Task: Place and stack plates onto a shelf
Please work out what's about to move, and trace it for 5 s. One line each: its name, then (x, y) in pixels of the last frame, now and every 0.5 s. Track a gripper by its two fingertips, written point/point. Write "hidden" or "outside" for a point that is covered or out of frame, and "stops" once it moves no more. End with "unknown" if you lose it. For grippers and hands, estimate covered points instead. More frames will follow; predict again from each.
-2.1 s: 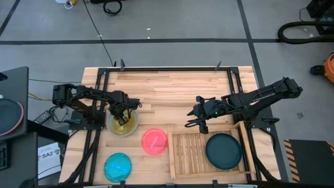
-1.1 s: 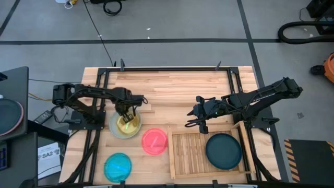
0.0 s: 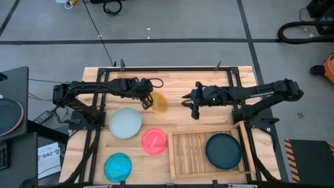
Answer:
translucent orange plate: (156, 103) (162, 101) (164, 99) (164, 99) (164, 99) (164, 100) (164, 100) (165, 100) (166, 100) stops
translucent green plate: (156, 103) (162, 101) (164, 99) (164, 99) (164, 99) (164, 100) (164, 100) (165, 100) stops
robot's left gripper: (148, 94)/(148, 94) (154, 91)/(154, 91) stops
robot's right gripper: (181, 103)/(182, 98) (178, 99)/(180, 94) (175, 100)/(177, 96) (176, 99)/(177, 94) (176, 98)/(177, 93) (176, 98)/(178, 93) (176, 99)/(177, 94) (175, 100)/(177, 96) (175, 99)/(175, 97) (177, 93)/(177, 92) (177, 91)/(177, 91)

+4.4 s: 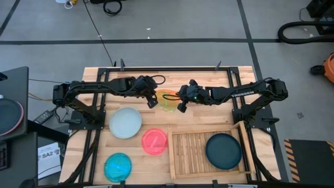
translucent orange plate: (167, 99) (167, 98) (167, 98) (168, 99) (169, 103) (171, 106) (172, 106) (174, 104) (181, 100) (187, 112) (190, 135)
translucent green plate: (167, 101) (167, 101) (167, 101) (166, 104) (163, 109) (161, 114) (159, 118) (157, 120) stops
translucent pink plate: (155, 142) (155, 142) (155, 142) (155, 142) (155, 142) (155, 142) (154, 145) (153, 149) stops
robot's left gripper: (155, 92)/(155, 92) (155, 92)/(155, 92) (155, 90)/(155, 90) (155, 92)/(156, 92) (156, 96)/(156, 97) (156, 100)/(156, 101) (155, 101)/(156, 102) (154, 102)/(154, 102) stops
robot's right gripper: (176, 94)/(177, 93) (177, 91)/(177, 91) (178, 93)/(178, 93) (178, 94)/(178, 93) (177, 99)/(177, 99) (178, 104)/(178, 104) (180, 104)/(180, 104) (183, 101)/(183, 101) (191, 95)/(191, 95) (200, 108)/(200, 107) (203, 132)/(203, 132)

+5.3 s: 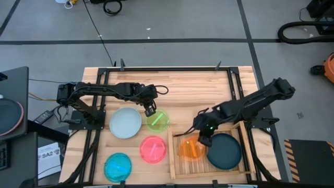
robot's left gripper: (153, 102)/(153, 103) (153, 102)/(153, 103) (153, 102)/(153, 103) (153, 102)/(153, 103) (153, 102)/(153, 103) (153, 102)/(153, 103) (153, 102)/(153, 103) (152, 102)/(153, 103) (152, 101)/(154, 105) (152, 105)/(153, 108) (150, 108)/(152, 111)
robot's right gripper: (199, 142)/(199, 142) (197, 146)/(197, 146) (193, 146)/(193, 146) (192, 146)/(193, 145) (191, 146)/(192, 142) (192, 146)/(193, 141) (190, 140)/(190, 135) (191, 135)/(190, 130) stops

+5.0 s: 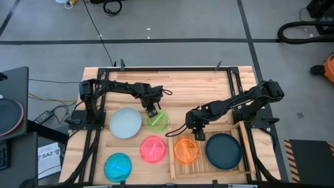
translucent green plate: (157, 121) (157, 121) (157, 120) (157, 119) (163, 103) (168, 90) (172, 87) stops
robot's left gripper: (150, 108)/(152, 111) (151, 110)/(153, 113) (152, 111)/(153, 112) (152, 109)/(152, 109) (155, 98)/(155, 98) (158, 80)/(158, 80) (163, 81)/(163, 81) stops
robot's right gripper: (192, 134)/(192, 129) (192, 134)/(192, 129) (192, 134)/(192, 129) (193, 132)/(192, 126) (192, 103)/(194, 98) (184, 85)/(188, 80) (181, 80)/(184, 76) (179, 82)/(182, 78) (180, 80)/(180, 80) (180, 80)/(180, 80) (181, 78)/(181, 78)

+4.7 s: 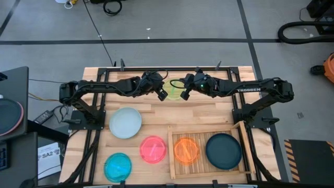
translucent green plate: (174, 89) (174, 88) (176, 90) (183, 99) (187, 115) (188, 135) (188, 148) (188, 152) stops
robot's right gripper: (180, 79)/(180, 79) (181, 78)/(181, 78) (184, 74)/(184, 74) (188, 82)/(188, 82) (189, 106)/(189, 106) (190, 125)/(190, 125) (189, 136)/(189, 136) (189, 138)/(189, 138) (188, 140)/(188, 139) (188, 141)/(188, 141) (187, 142)/(187, 138)

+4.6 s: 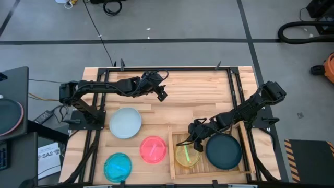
robot's left gripper: (162, 81)/(165, 85) (162, 81)/(165, 85) (163, 88)/(165, 92) (144, 107)/(146, 112) (133, 127)/(135, 133) (137, 129)/(140, 135) (139, 123)/(142, 128) (140, 122)/(144, 126) (140, 124)/(143, 127) (140, 126)/(141, 126) (137, 126)/(137, 126)

